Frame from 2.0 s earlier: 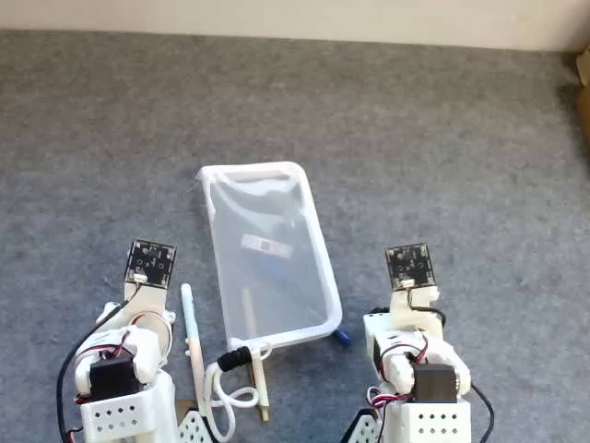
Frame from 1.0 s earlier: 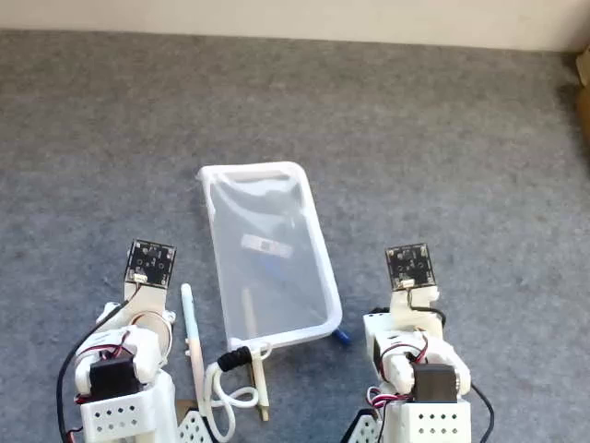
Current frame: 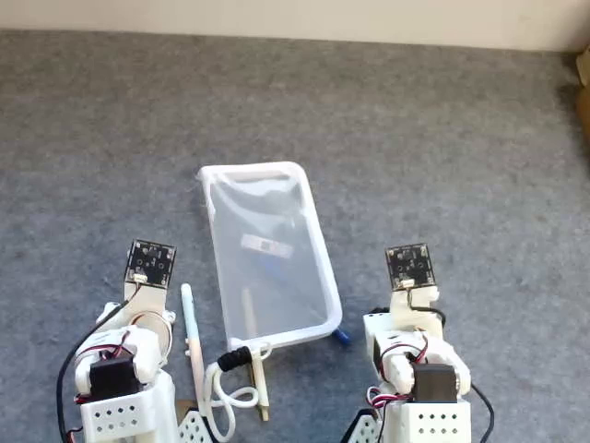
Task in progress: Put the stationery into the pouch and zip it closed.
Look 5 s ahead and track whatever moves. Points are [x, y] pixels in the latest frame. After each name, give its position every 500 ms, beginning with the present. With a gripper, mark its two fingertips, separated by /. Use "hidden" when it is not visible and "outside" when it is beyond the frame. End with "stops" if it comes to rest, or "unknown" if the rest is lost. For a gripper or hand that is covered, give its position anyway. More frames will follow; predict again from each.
translucent white zipper pouch: [269, 255] [269, 255] [269, 255] [269, 255] [269, 255] [269, 255] [262, 241] [251, 212] [251, 200] stops
right gripper: [379, 313]/[389, 311] [379, 313]/[389, 311] [372, 312]/[383, 310] [362, 310]/[372, 308] [345, 315]/[355, 312] [306, 343]/[316, 338] [293, 327]/[302, 322] [295, 286]/[304, 281] [283, 274]/[293, 269] [255, 288]/[265, 283] [261, 311]/[272, 305]

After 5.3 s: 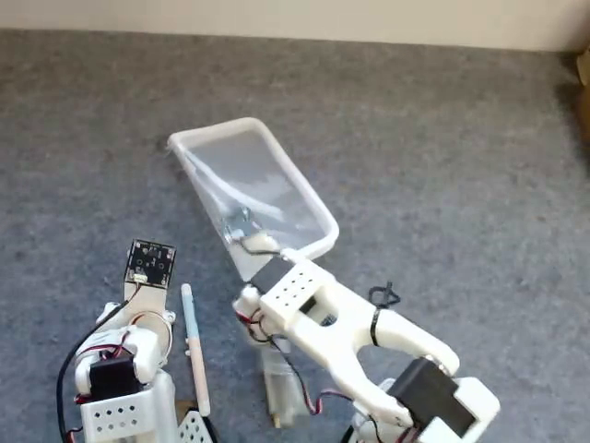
right gripper: [265, 325]/[276, 318] [284, 309]/[304, 296] [278, 315]/[304, 297] [273, 320]/[304, 298] [270, 322]/[304, 299] [272, 321]/[305, 298] [275, 320]/[306, 297] [276, 314]/[300, 298] [274, 308]/[289, 297] stops

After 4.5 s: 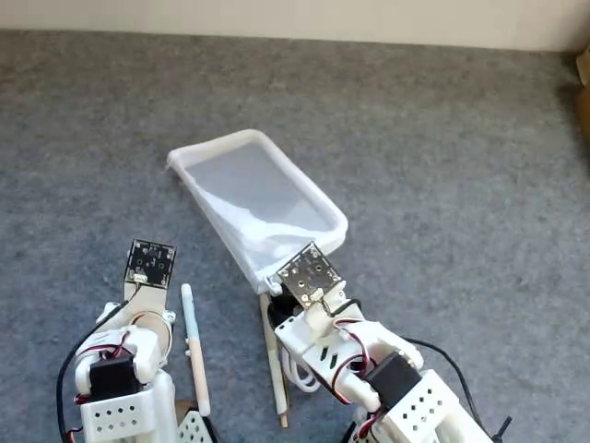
translucent white zipper pouch: [257, 209] [257, 209] [261, 211] [264, 214] [263, 218] [258, 223] [253, 228] [251, 220] [250, 213] [245, 208] [238, 203]
left gripper: [147, 323]/[157, 324] [147, 323]/[157, 324] [147, 323]/[157, 324] [147, 323]/[157, 324] [143, 310]/[153, 311] [137, 289]/[147, 290] [130, 268]/[140, 269] [138, 267]/[182, 274] [146, 266]/[225, 279] [149, 262]/[214, 273] [151, 257]/[189, 263]
right gripper: [272, 305]/[288, 294] [272, 305]/[288, 294] [279, 309]/[295, 298] [287, 313]/[302, 302] [279, 312]/[295, 300] [261, 307]/[277, 295] [243, 302]/[260, 289] [240, 296]/[257, 283] [238, 290]/[254, 276] [239, 292]/[255, 279] [241, 296]/[257, 283]

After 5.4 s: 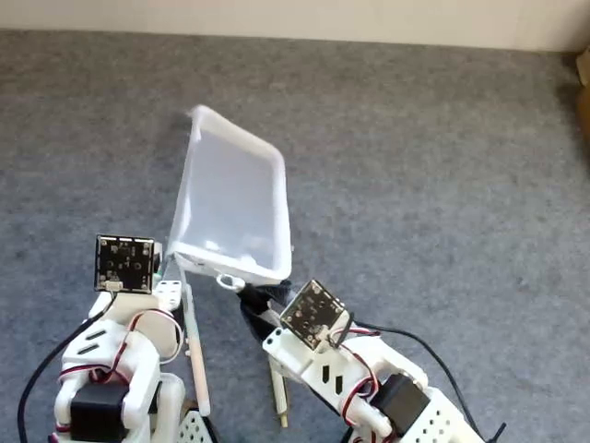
translucent white zipper pouch: [233, 199] [230, 202] [228, 203] [227, 205] [234, 217] [230, 221] [221, 231] [202, 233] [181, 227] [148, 221] [127, 221]
left gripper: [153, 253]/[170, 256] [152, 250]/[162, 252] [150, 249]/[159, 250] [149, 251]/[166, 253] [153, 268]/[212, 275] [156, 268]/[189, 276] [150, 271]/[162, 272] [134, 268]/[144, 269] [114, 249]/[124, 249] [77, 238]/[87, 236] [58, 234]/[68, 232]
right gripper: [242, 299]/[258, 287] [273, 283]/[290, 273] [296, 272]/[313, 262] [311, 265]/[328, 256] [293, 280]/[311, 268] [293, 281]/[311, 269] [295, 283]/[315, 269] [304, 286]/[335, 263] [316, 289]/[347, 269] [315, 290]/[346, 272] [289, 295]/[321, 275]

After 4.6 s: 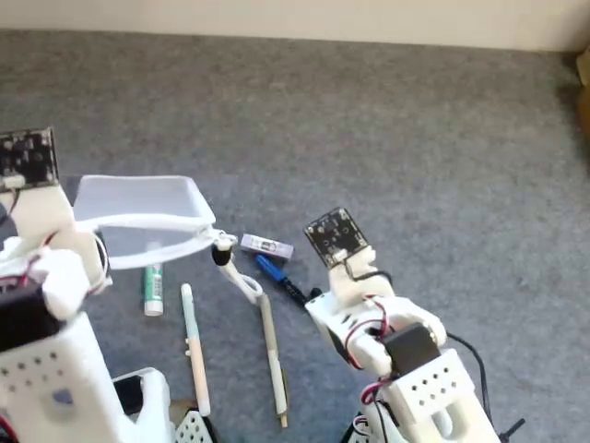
translucent white zipper pouch: [142, 221] [124, 221] [125, 229] [127, 231] [127, 232] [127, 233] [128, 232] [128, 228] [135, 220] [145, 214] [150, 215]
blue and black marker: [303, 300] [303, 300] hidden hidden [302, 300] [299, 294] [294, 279] [278, 246] [243, 211] [199, 186] [160, 169]
left gripper: [70, 236]/[80, 234] [55, 234]/[65, 231] [59, 238]/[69, 235] [62, 239]/[72, 236] [62, 241]/[73, 238] [63, 242]/[73, 239] [64, 241]/[74, 239] [66, 238]/[76, 235] [74, 231]/[84, 228] [85, 228]/[95, 225] [90, 228]/[100, 225]
right gripper: [314, 290]/[346, 272] [283, 296]/[314, 276] [255, 289]/[287, 266] [255, 286]/[286, 261] [266, 276]/[282, 264] [267, 263]/[280, 254] [265, 242]/[279, 234] [246, 206]/[263, 198] [205, 171]/[225, 161] [160, 151]/[181, 140] [122, 136]/[145, 123]

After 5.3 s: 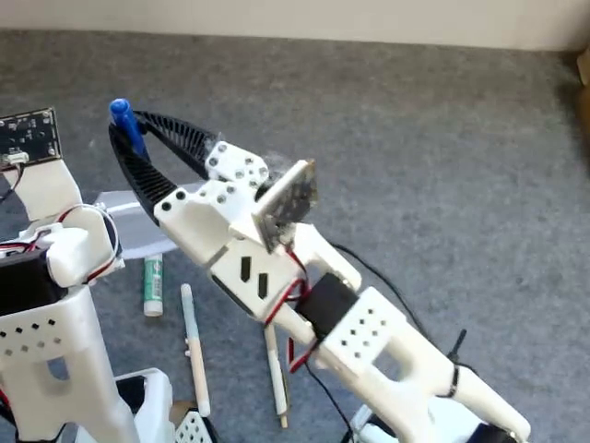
translucent white zipper pouch: [154, 220] [155, 224] [157, 228] [155, 226] [154, 223] [154, 222] [142, 221] stops
blue and black marker: [147, 160] [153, 192] [158, 225] [163, 228] [160, 224] [159, 223] [148, 223] stops
left gripper: [96, 229]/[106, 226] [97, 229]/[107, 227] [99, 230]/[109, 227] [95, 229]/[105, 226] [92, 227]/[102, 225] [91, 227]/[101, 224] [79, 228]/[89, 225] stops
right gripper: [112, 126]/[135, 113] [116, 162]/[137, 149] [121, 198]/[140, 185] [131, 212]/[152, 186] [139, 217]/[162, 189] [180, 254]/[205, 226] [241, 293]/[268, 271] [274, 311]/[308, 297] [271, 318]/[298, 308] [268, 325]/[289, 318] [265, 331]/[279, 329]

